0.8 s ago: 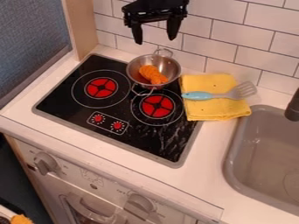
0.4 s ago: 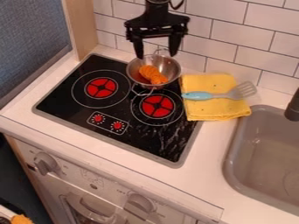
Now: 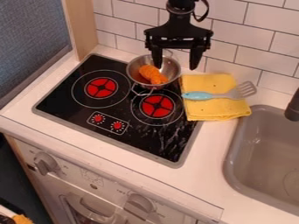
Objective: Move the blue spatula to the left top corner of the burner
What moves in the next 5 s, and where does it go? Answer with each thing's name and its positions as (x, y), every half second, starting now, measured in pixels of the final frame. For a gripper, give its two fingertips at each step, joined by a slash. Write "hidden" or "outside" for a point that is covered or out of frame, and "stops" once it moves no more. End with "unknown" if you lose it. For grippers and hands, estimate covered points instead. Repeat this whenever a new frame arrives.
blue-handled spatula: (220, 94) (220, 94) (220, 94) (220, 94) (220, 94) (220, 94) (219, 93) (219, 93) (217, 79) (205, 63) (162, 57)
black robot gripper: (158, 68)/(192, 69) (167, 61)/(198, 71) (179, 61)/(203, 78) (195, 72)/(209, 90) (199, 79)/(211, 98) (198, 88)/(210, 108) (200, 93)/(207, 105) (201, 94)/(205, 103) (199, 81)/(203, 90) (187, 69)/(191, 77) (143, 66)/(151, 72)

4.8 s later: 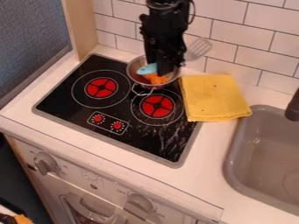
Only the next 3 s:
blue-handled spatula: (175, 59) (141, 54) (107, 48) (103, 57) (101, 63) stops
black robot gripper: (155, 68)/(163, 75) (124, 62)/(132, 68) (93, 55)/(102, 61) (90, 62)/(99, 68) (86, 67)/(100, 73) (82, 69)/(106, 77) (82, 69)/(106, 78)

